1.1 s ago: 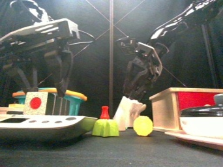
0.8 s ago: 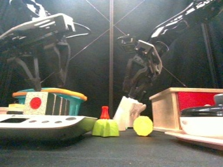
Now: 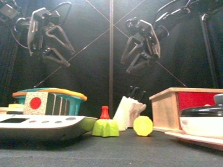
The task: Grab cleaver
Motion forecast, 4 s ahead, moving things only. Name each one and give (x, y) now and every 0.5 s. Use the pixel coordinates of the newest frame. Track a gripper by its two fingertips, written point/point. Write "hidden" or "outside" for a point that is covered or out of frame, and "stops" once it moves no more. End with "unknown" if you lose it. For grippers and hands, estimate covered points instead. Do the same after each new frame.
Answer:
left gripper: (74, 53)/(69, 65) (77, 55)/(74, 63) (78, 57)/(76, 64) (78, 54)/(76, 60) (73, 42)/(72, 49) (72, 45)/(71, 52) (72, 46)/(70, 53) stops
right gripper: (122, 62)/(128, 72) (121, 63)/(128, 69) (121, 69)/(129, 73) (119, 74)/(128, 77) (121, 82)/(130, 84) (125, 85)/(133, 87) (126, 89)/(132, 90) (128, 92)/(132, 93) (129, 92)/(132, 93)

